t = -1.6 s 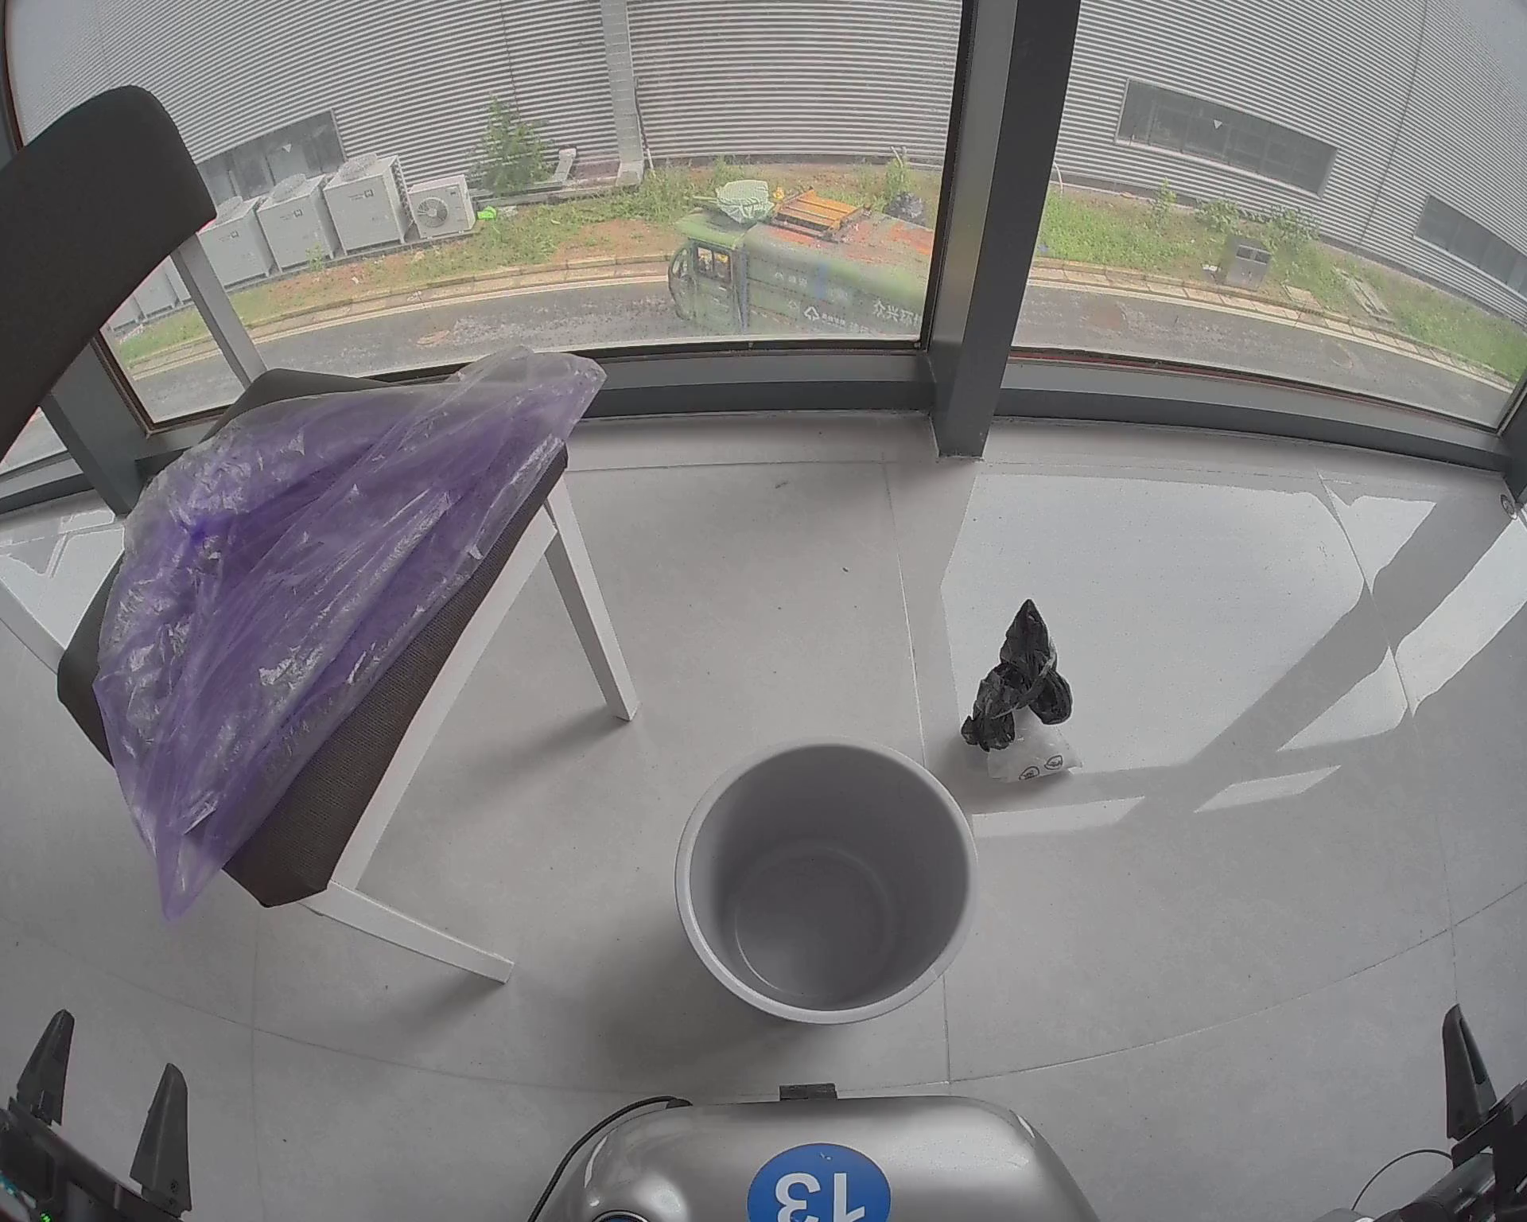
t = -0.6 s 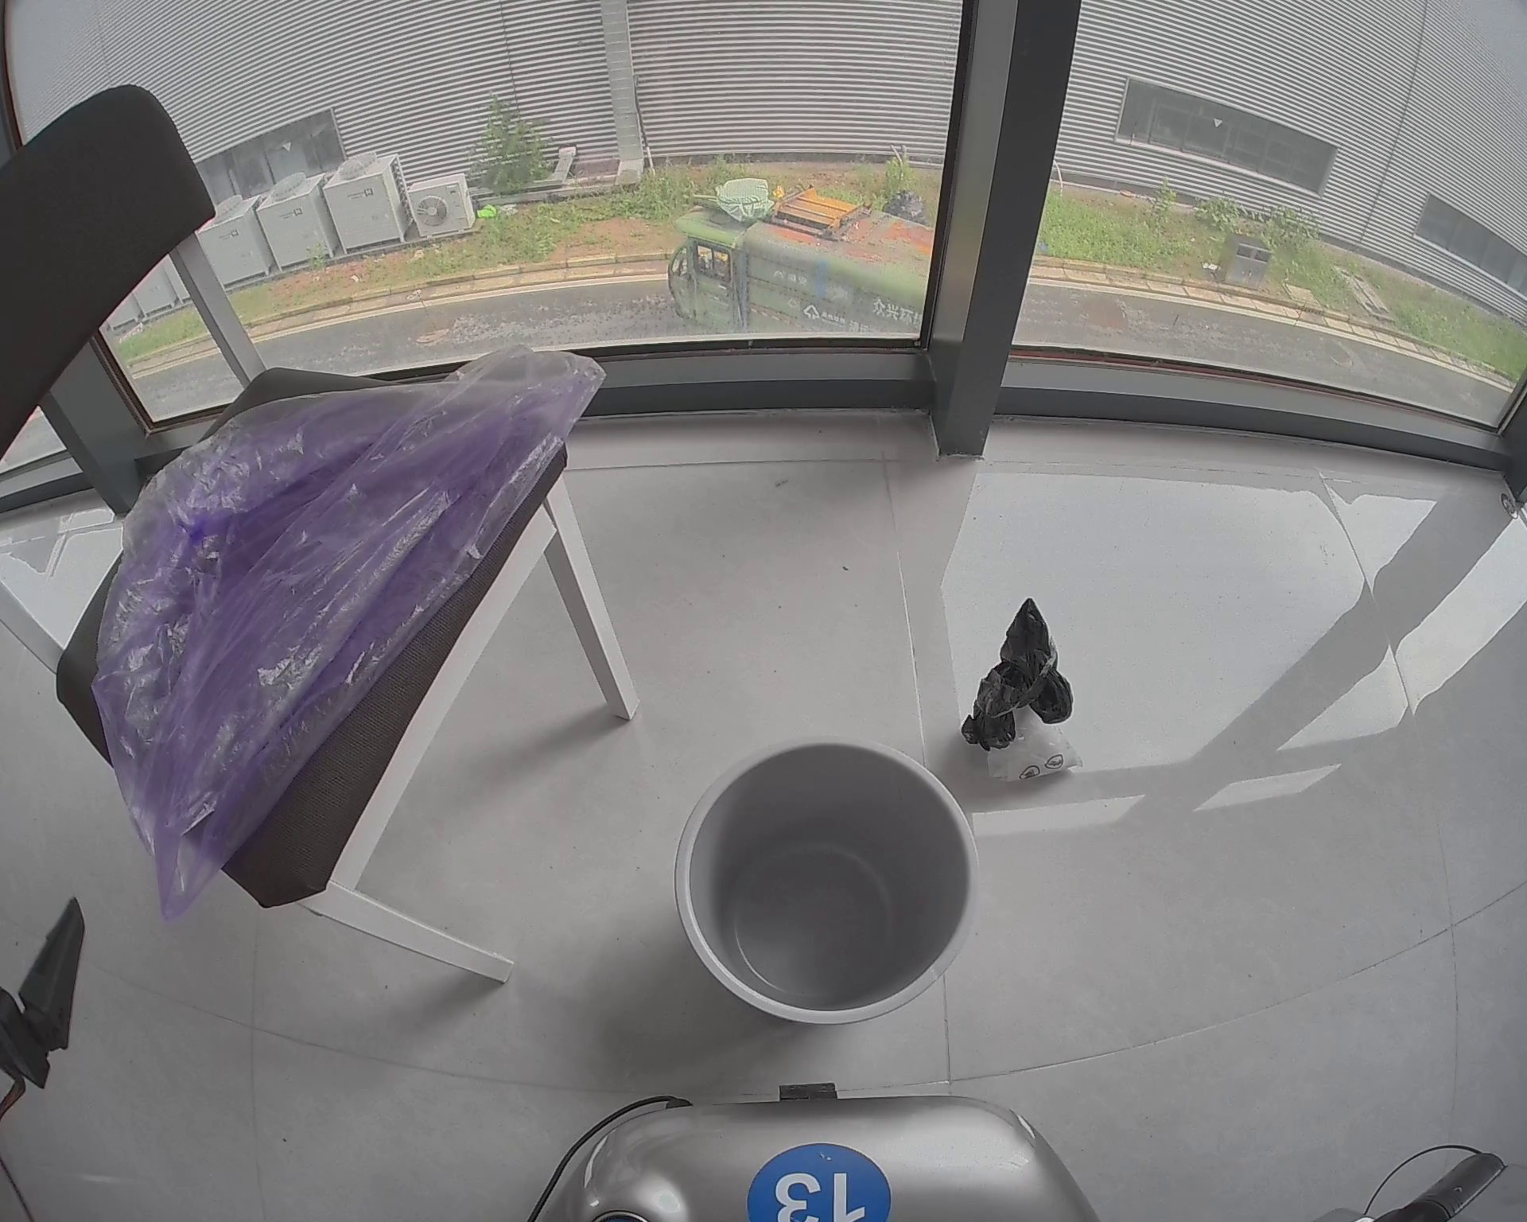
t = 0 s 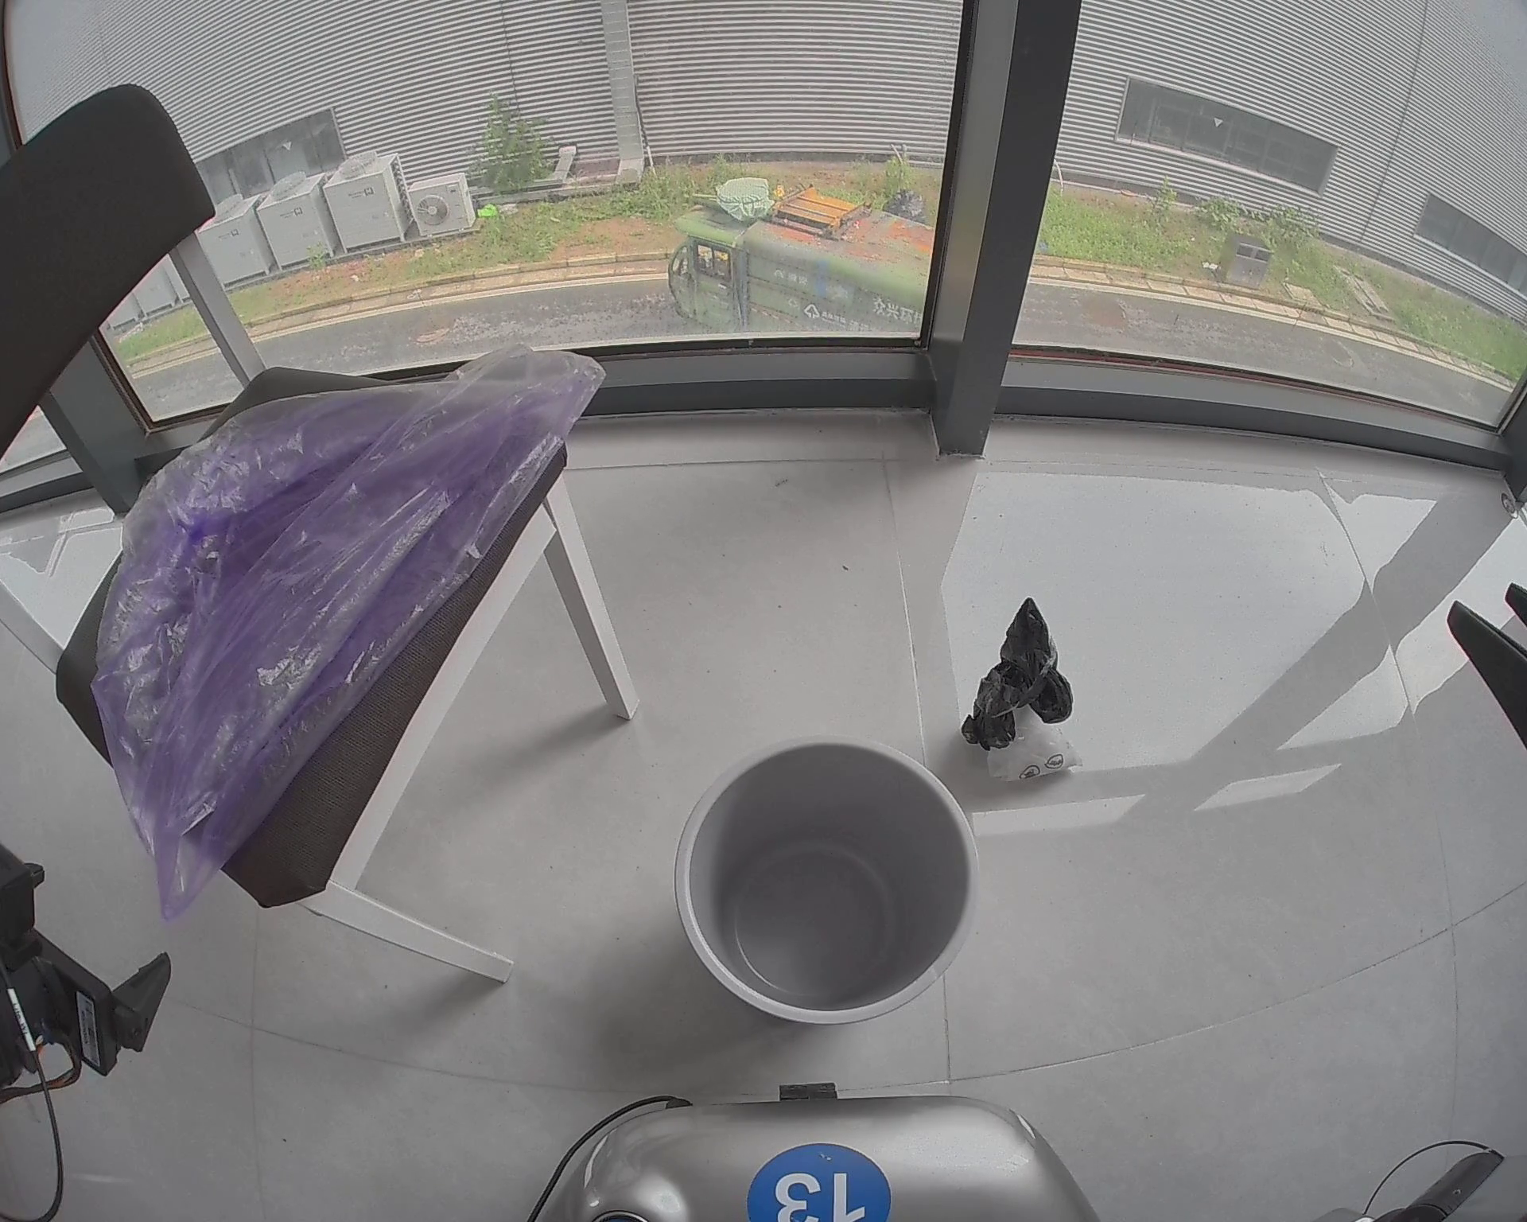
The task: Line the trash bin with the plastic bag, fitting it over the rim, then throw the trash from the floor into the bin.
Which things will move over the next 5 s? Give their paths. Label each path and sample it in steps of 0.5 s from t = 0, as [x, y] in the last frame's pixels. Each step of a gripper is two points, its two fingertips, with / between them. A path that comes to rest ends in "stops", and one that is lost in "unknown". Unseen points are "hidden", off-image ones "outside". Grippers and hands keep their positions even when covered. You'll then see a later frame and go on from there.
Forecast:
purple plastic bag: [305, 585] [304, 584] [304, 583] [302, 582] [301, 580] [298, 566] [292, 548] [275, 497] [280, 483] [329, 449] [454, 399]
robot's left gripper: [48, 882]/[167, 971] [80, 792]/[190, 881] [78, 701]/[181, 794] [59, 684]/[163, 780] [61, 689]/[149, 769] [88, 704]/[93, 708] [30, 589]/[36, 592] outside [30, 292]/[35, 288] [157, 123]/[163, 117] [329, 5]/outside
robot's right gripper: [1453, 614]/[1507, 600] [1436, 610]/[1493, 597] [1429, 586]/[1486, 582] [1428, 584]/[1485, 581] [1429, 584]/[1486, 581] [1427, 579]/[1485, 577] [1405, 504]/[1482, 533] [1242, 486]/[1348, 521] [1090, 649]/[1222, 626] [1039, 763]/[1174, 721] [889, 694]/[1040, 683]

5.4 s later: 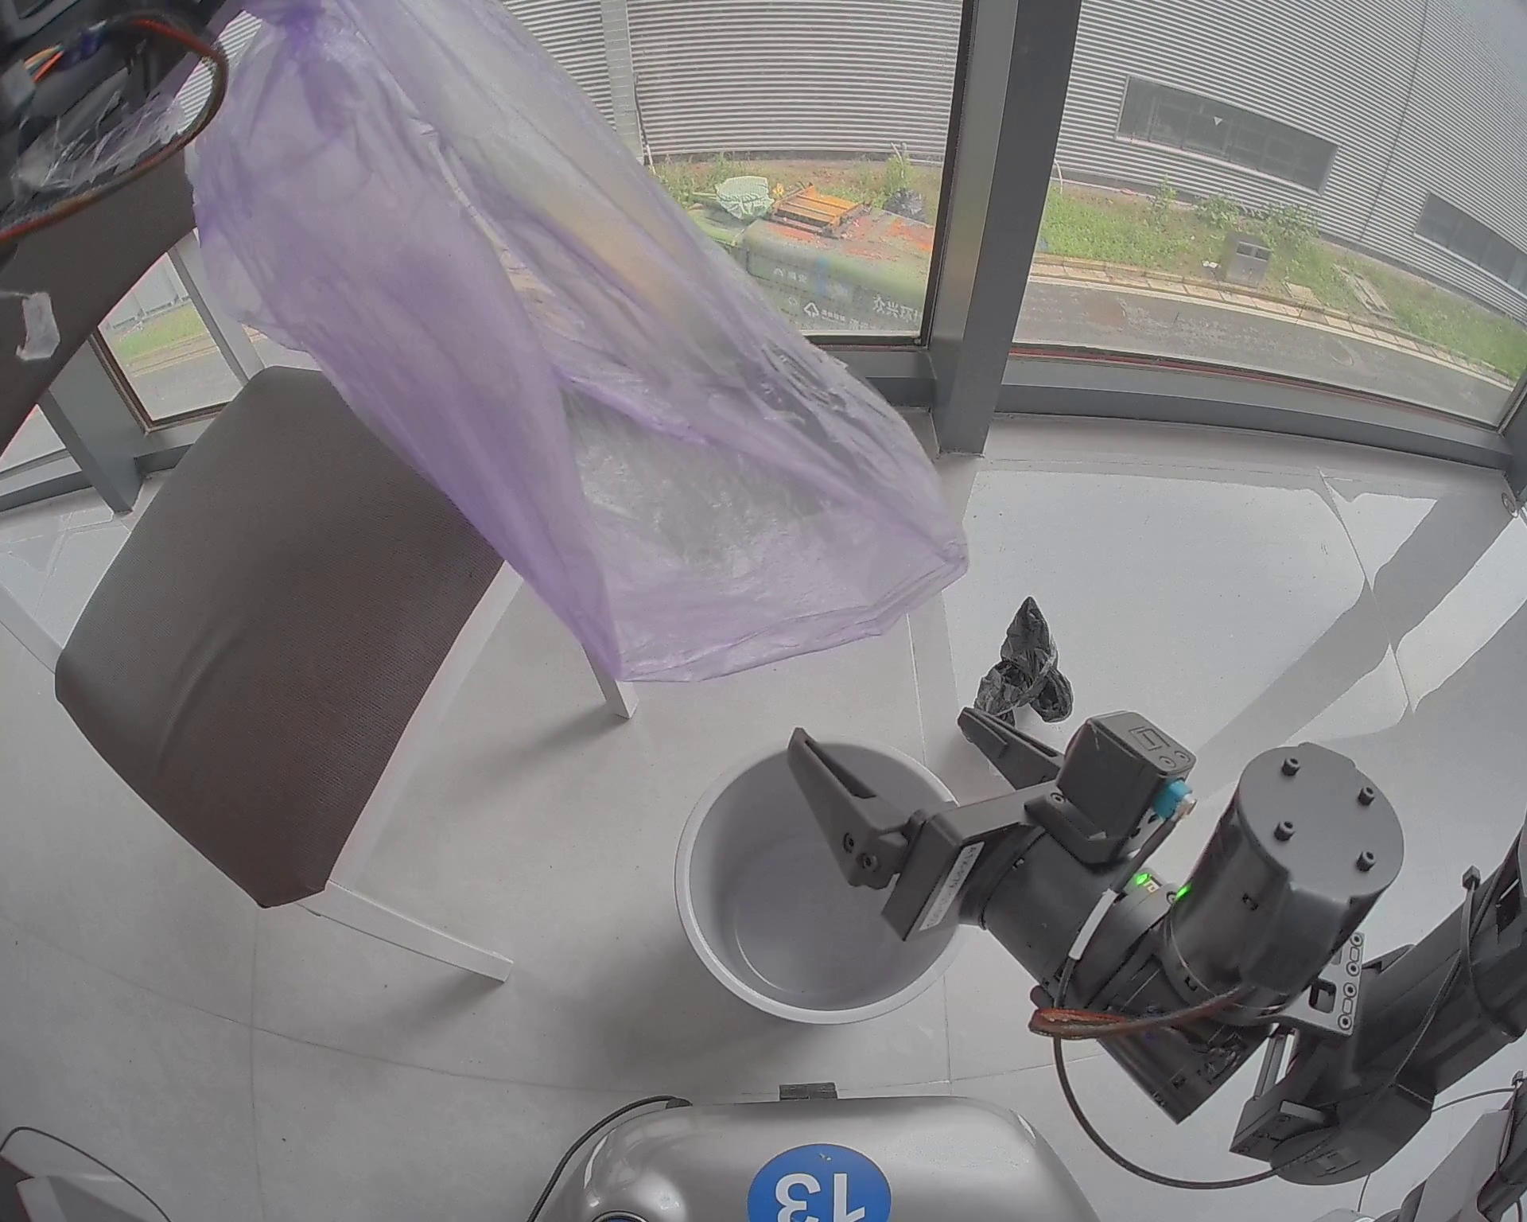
purple plastic bag: [544, 353] [573, 320] [487, 359] [439, 376] [449, 366] [473, 349] [456, 339] [423, 331] [441, 338] [472, 339] [512, 382]
robot's right gripper: [798, 748]/[959, 729] [873, 584]/[1025, 610] [891, 563]/[1039, 598] [840, 560]/[995, 594] [771, 623]/[934, 646] [767, 578]/[929, 612] [774, 543]/[929, 592] [733, 538]/[890, 587] [710, 551]/[869, 597] [797, 568]/[813, 573] [822, 572]/[830, 574]

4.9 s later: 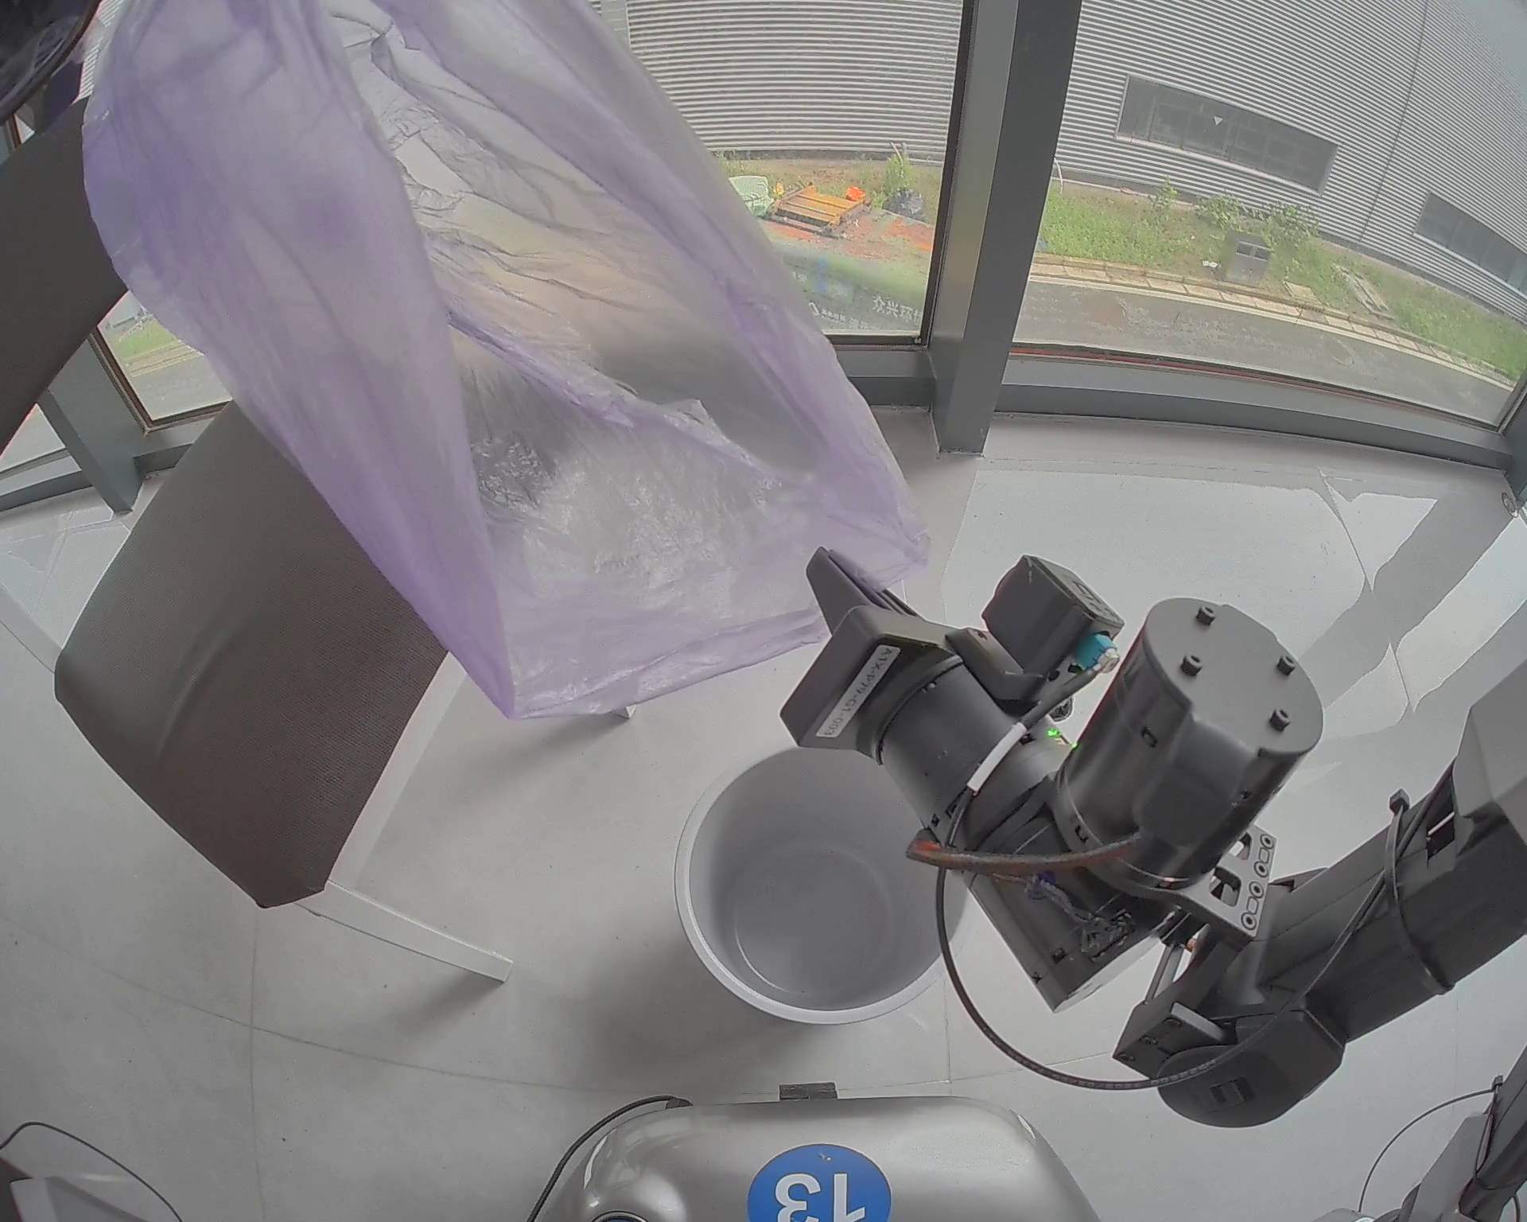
purple plastic bag: [482, 349] [632, 517] [763, 754] [868, 891] [915, 897] [911, 881] [874, 885] [828, 921] [829, 916] stops
robot's left gripper: outside [327, 80]/[335, 73] [443, 686]/[450, 691] [554, 824]/[562, 828] [587, 783]/[595, 785] [633, 728]/[641, 730] [518, 775]/[526, 777] [442, 822]/[448, 824] [405, 819]/[411, 823] [502, 764]/[506, 772] [603, 740]/[610, 745]
robot's right gripper: [814, 571]/[822, 574] [907, 668]/[914, 669] [1123, 824]/[1129, 822] [1179, 948]/[1184, 944] [1180, 989]/[1184, 984] [1142, 969]/[1146, 963] [1220, 917]/[1225, 912] [1269, 928]/[1274, 924] [1291, 885]/[1296, 879] [1227, 841]/[1231, 833] [1100, 910]/[1105, 902]

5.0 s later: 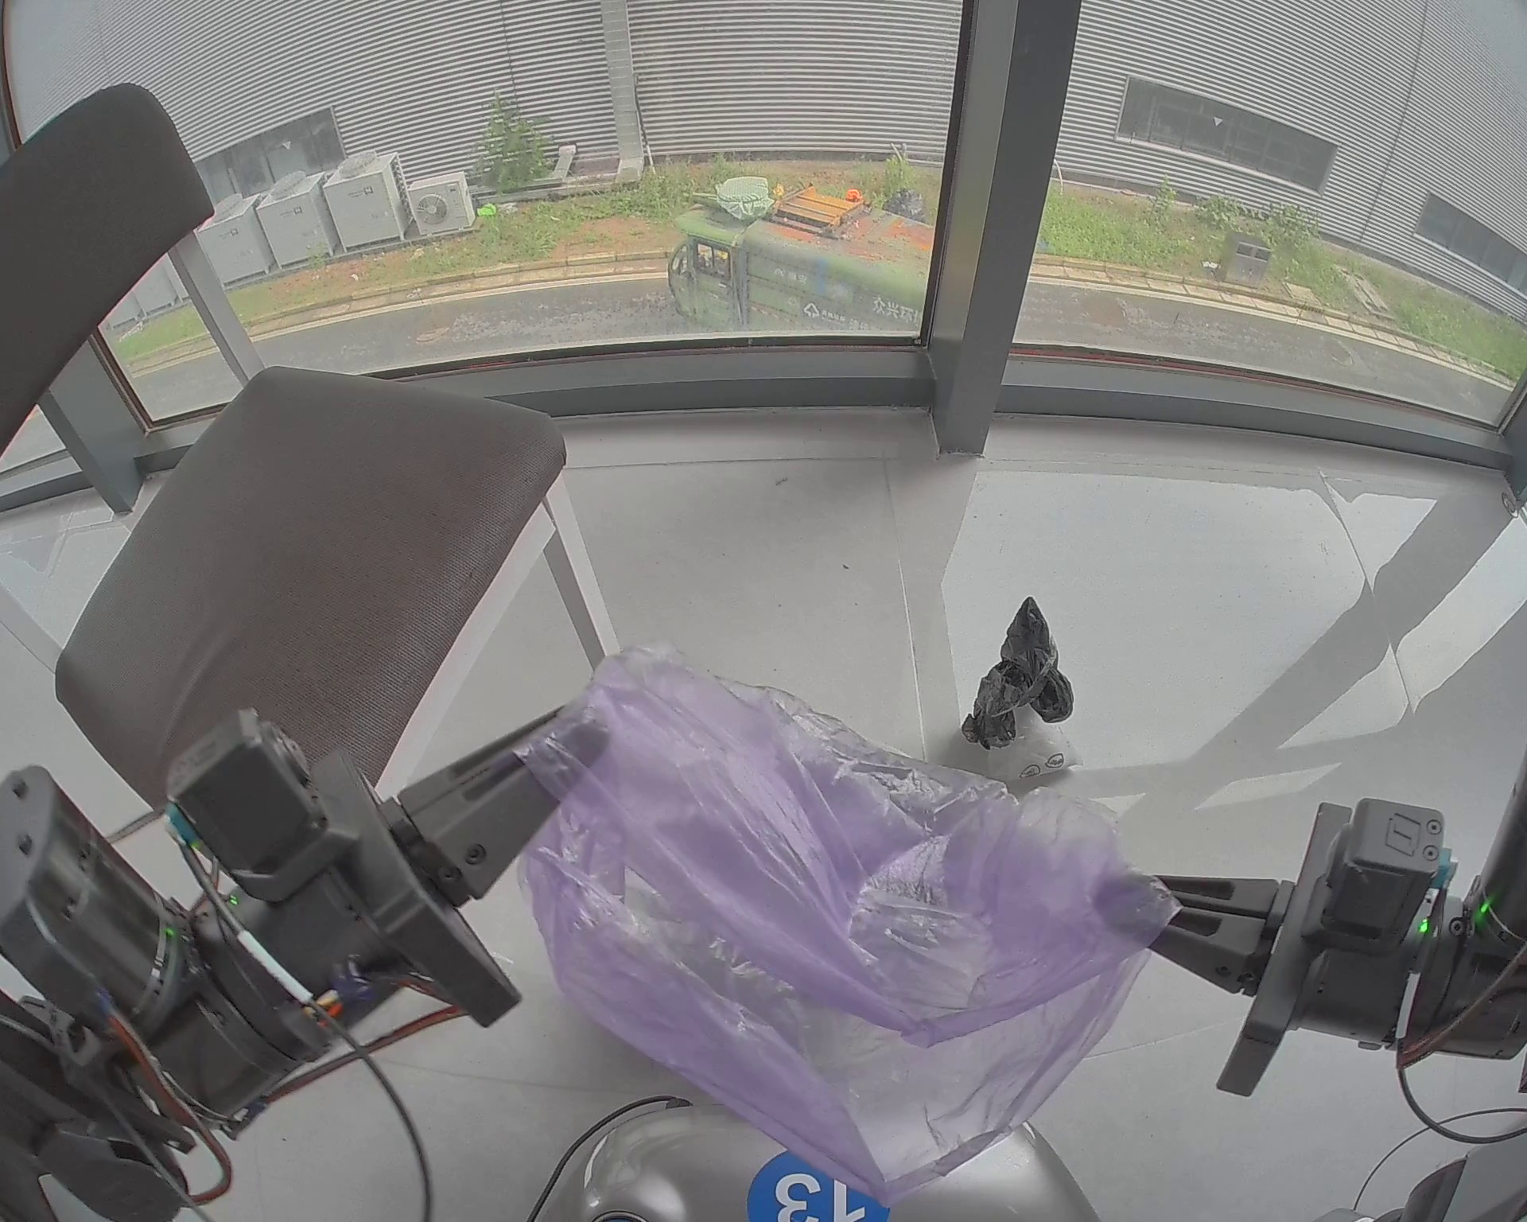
purple plastic bag: [830, 907] [802, 917] [775, 927] [709, 919] [751, 890] [788, 894] [821, 921] [849, 945] [858, 954] stops
robot's left gripper: [603, 740]/[610, 745] [711, 828]/[718, 830] [718, 813]/[725, 815] [723, 816]/[730, 817] [749, 767]/[756, 768] [793, 767]/[799, 768] [836, 779]/[842, 779] [863, 820]/[869, 821] [870, 821]/[875, 821] [857, 824]/[861, 823] [872, 792]/[876, 791]
robot's right gripper: [1100, 910]/[1105, 902] [1000, 907]/[1005, 900] [841, 917]/[846, 911] [782, 949]/[787, 943] [864, 917]/[869, 913] [934, 913]/[939, 909] [983, 971]/[988, 968] [1014, 996]/[1019, 992] [1024, 993]/[1029, 990] [1025, 993]/[1030, 989] [1039, 975]/[1044, 972]

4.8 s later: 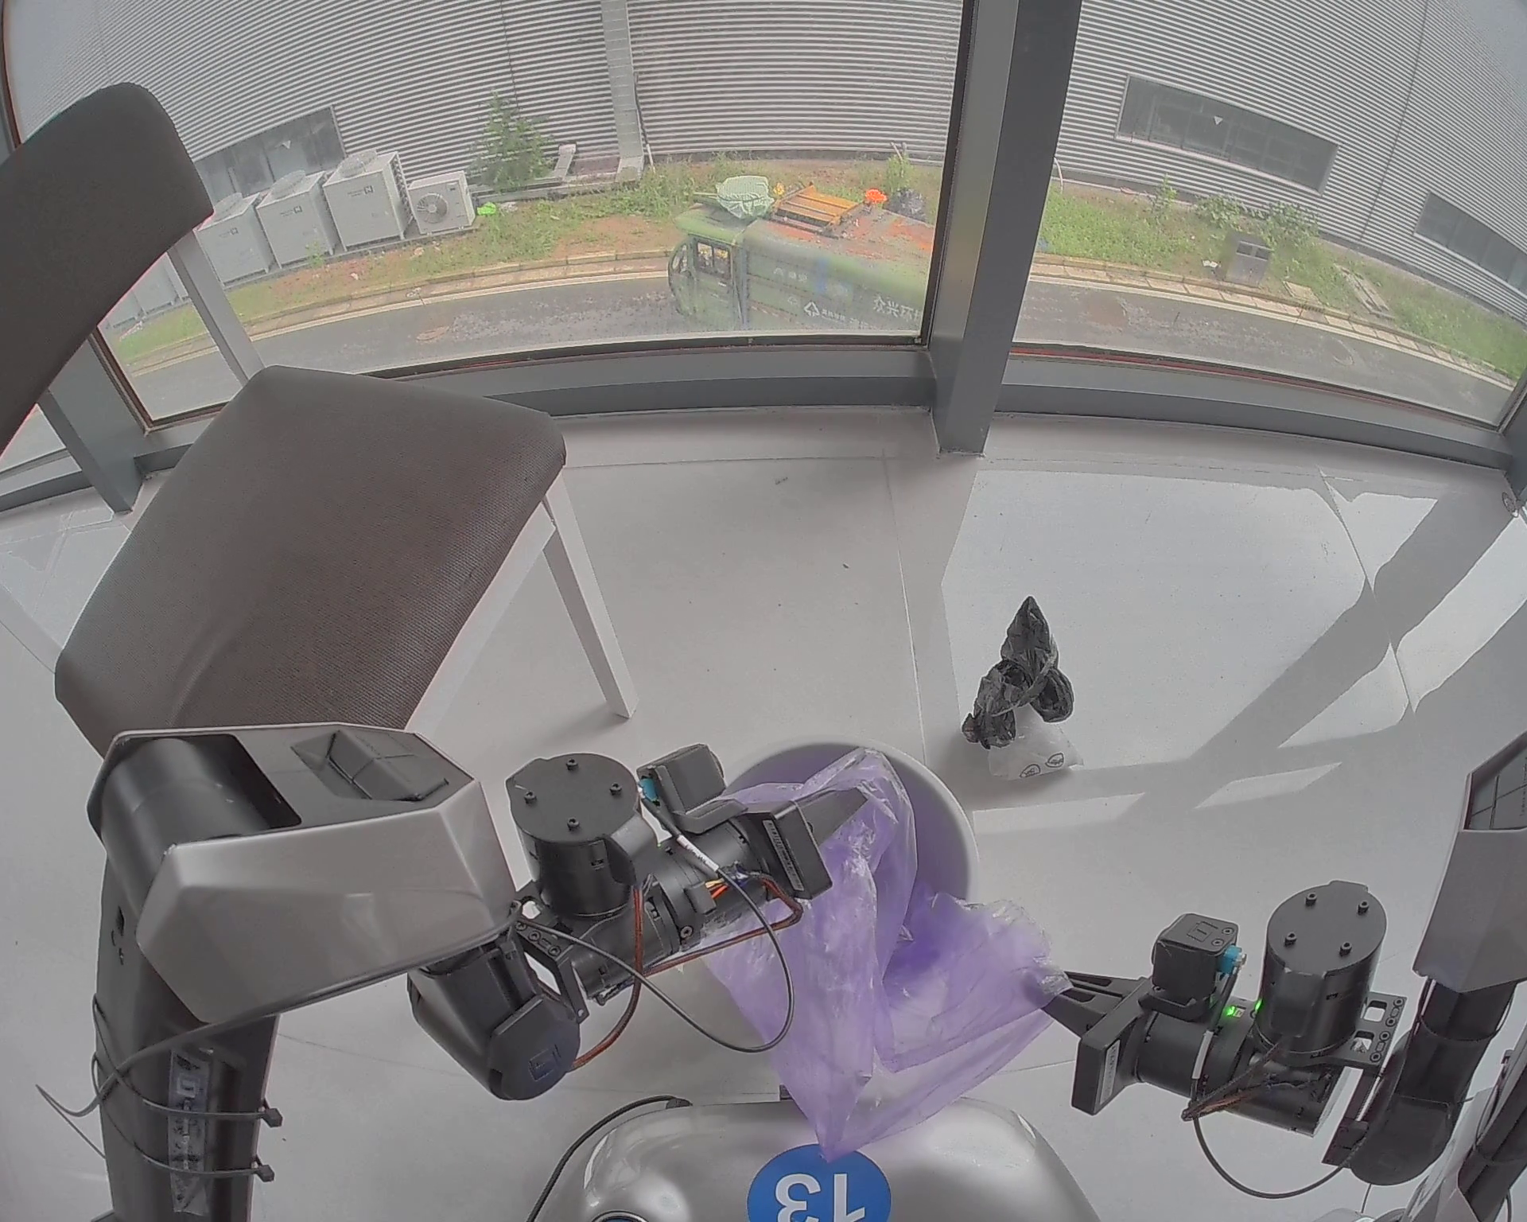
purple plastic bag: [868, 955] [863, 938] [858, 921] [854, 905] [852, 891] [858, 874] [893, 876] [910, 896] [893, 918] [881, 937] [877, 938]
robot's left gripper: [868, 796]/[872, 796] [866, 784]/[870, 784] [767, 775]/[771, 774] [700, 733]/[704, 732] [671, 746]/[675, 745] [677, 766]/[681, 765] [741, 801]/[746, 801] [769, 797]/[773, 797] [711, 826]/[715, 826] [648, 845]/[652, 845] [639, 857]/[644, 857]
robot's right gripper: [1029, 989]/[1034, 986] [1051, 955]/[1056, 952] [1064, 940]/[1069, 938] [1059, 856]/[1064, 855] [1030, 818]/[1035, 817] [1039, 728]/[1044, 728] [1074, 740]/[1079, 740] [1079, 799]/[1084, 798] [1072, 840]/[1077, 838] [1091, 901]/[1096, 900] [1087, 907]/[1093, 906]

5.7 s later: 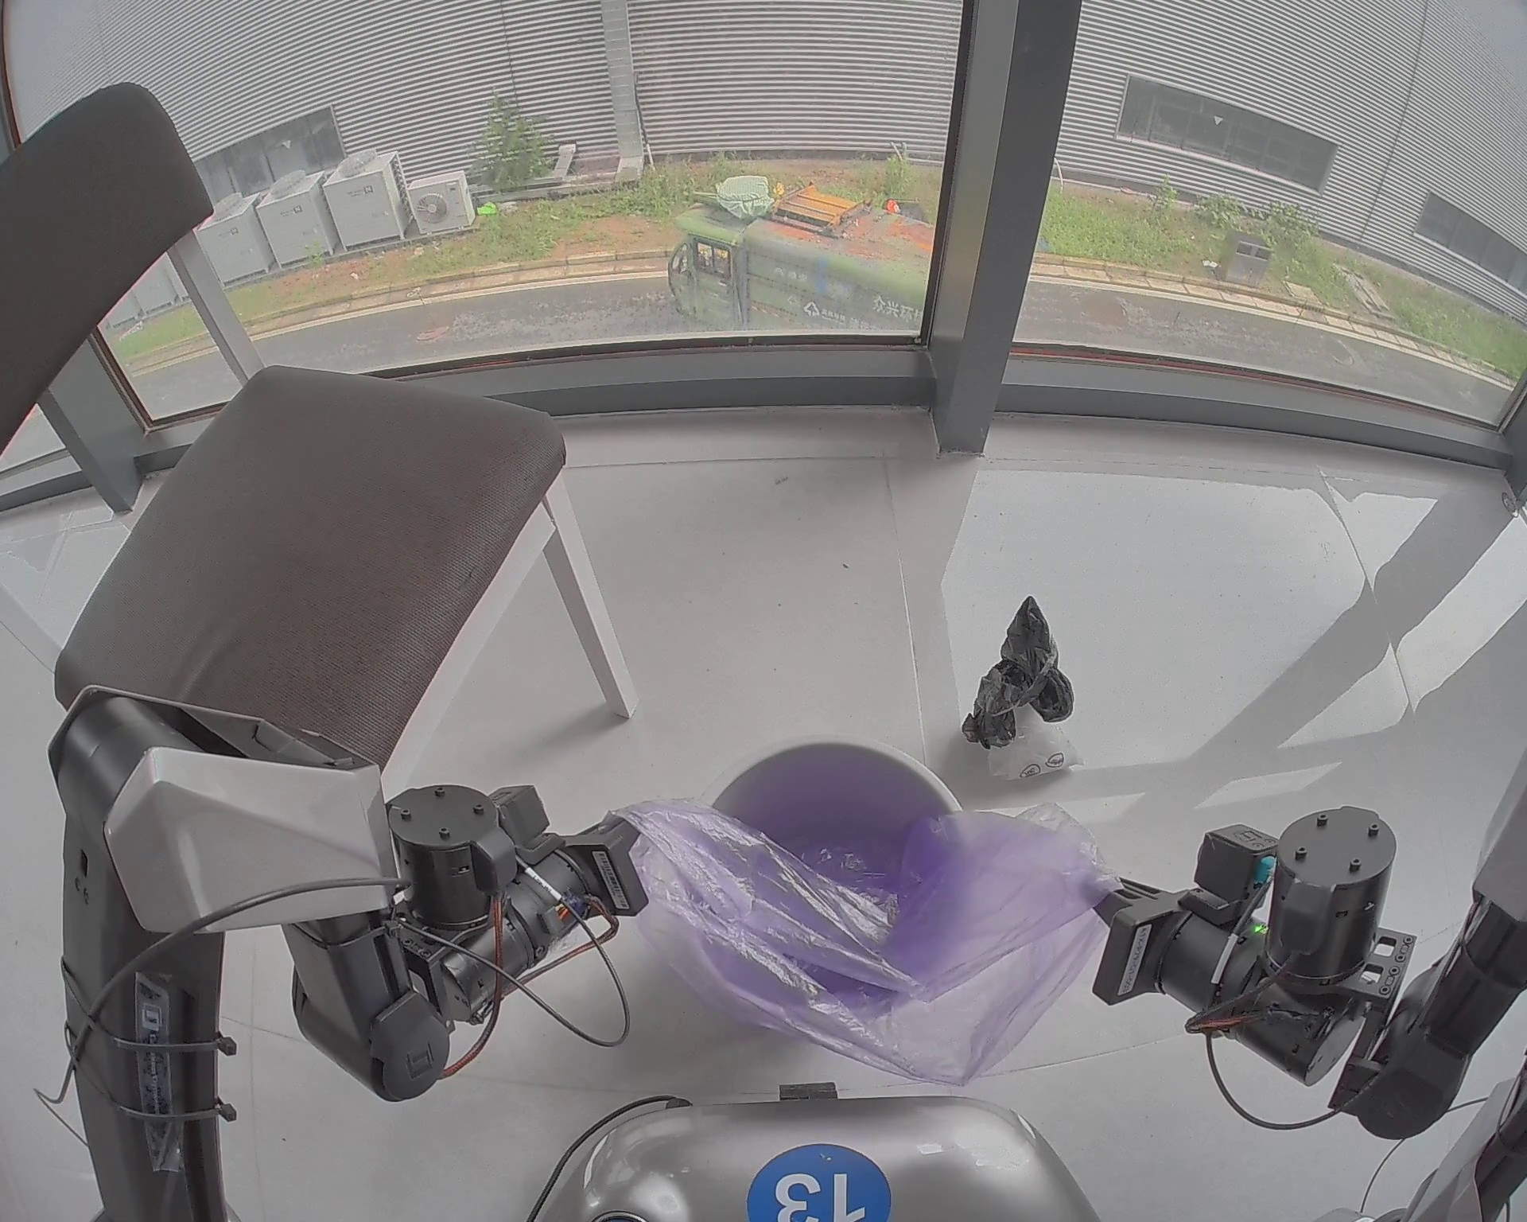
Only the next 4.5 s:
purple plastic bag: [873, 931] [865, 931] [858, 931] [851, 928] [843, 922] [835, 916] [828, 913] stops
robot's left gripper: [639, 826]/[644, 826] [639, 823]/[644, 822] [636, 825]/[641, 825] [631, 821]/[636, 821] [592, 823]/[672, 820] [562, 828]/[665, 824] [533, 794]/[640, 788] [514, 782]/[623, 775] [506, 770]/[615, 764] [513, 763]/[624, 758]
robot's right gripper: [1086, 889]/[1091, 888] [1027, 933]/[1136, 901] [1068, 941]/[1179, 899] [1120, 905]/[1233, 859] [1200, 817]/[1311, 759] [1263, 721]/[1361, 687] [1339, 727]/[1427, 667] [1391, 770]/[1476, 704] [1414, 815]/[1489, 723] [1467, 736]/outside

